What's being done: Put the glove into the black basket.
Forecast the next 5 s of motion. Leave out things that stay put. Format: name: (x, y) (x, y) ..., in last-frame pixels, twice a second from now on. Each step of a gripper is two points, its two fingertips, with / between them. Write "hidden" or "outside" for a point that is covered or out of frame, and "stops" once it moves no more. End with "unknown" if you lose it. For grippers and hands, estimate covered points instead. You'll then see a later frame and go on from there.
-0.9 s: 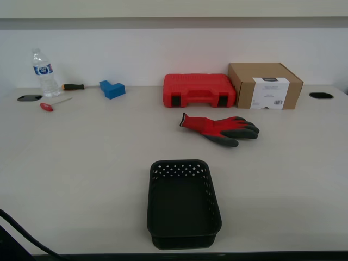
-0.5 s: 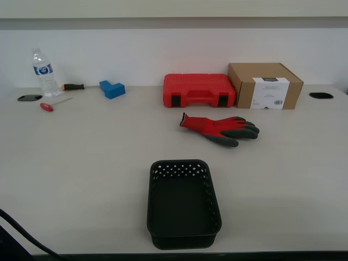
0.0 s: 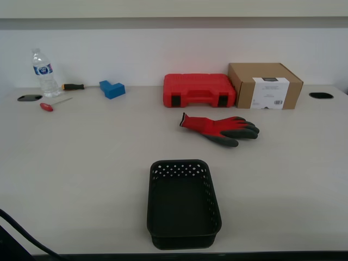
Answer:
robot's right gripper: outside outside (326, 7)/(326, 7) (266, 41)/(266, 41) (250, 67)/(250, 67) (235, 100)/(235, 100) (238, 122)/(238, 122) (238, 116)/(244, 114) (239, 128)/(248, 125) (239, 134)/(247, 130) (244, 141)/(244, 141)

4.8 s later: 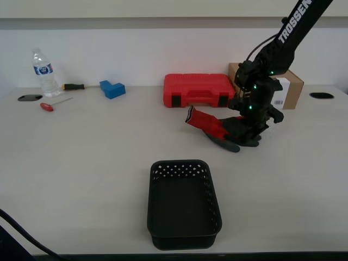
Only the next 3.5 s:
red and black glove: (224, 130) (207, 112) (191, 94) (179, 94) (175, 125) (171, 156) (170, 178) (174, 185)
robot's right gripper: (244, 143)/(246, 142) (236, 114)/(236, 114) (224, 82)/(225, 82) (201, 92)/(201, 92) (192, 156)/(192, 156) (190, 161)/(190, 161) (192, 166)/(199, 164) (175, 139)/(188, 137)

